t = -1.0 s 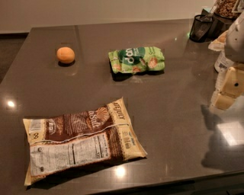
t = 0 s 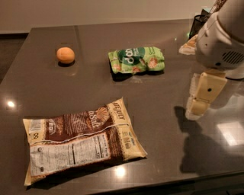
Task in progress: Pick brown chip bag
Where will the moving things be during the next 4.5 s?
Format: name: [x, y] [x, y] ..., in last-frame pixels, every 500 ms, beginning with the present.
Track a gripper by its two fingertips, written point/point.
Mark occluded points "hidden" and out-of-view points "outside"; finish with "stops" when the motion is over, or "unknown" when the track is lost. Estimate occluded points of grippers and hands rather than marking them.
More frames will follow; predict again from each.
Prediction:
brown chip bag: [80, 142] [80, 142] [80, 142] [80, 142] [80, 142] [80, 142] [79, 141] [77, 132] [79, 121] [80, 110]
robot gripper: [192, 117]/[180, 51] [171, 127]/[157, 61] [140, 141]/[125, 77] [130, 150]/[112, 90] [126, 156]/[105, 99] [122, 157]/[104, 107] [117, 151]/[107, 116] [113, 133]/[110, 120] [114, 119]/[112, 109] [116, 109]/[114, 98]

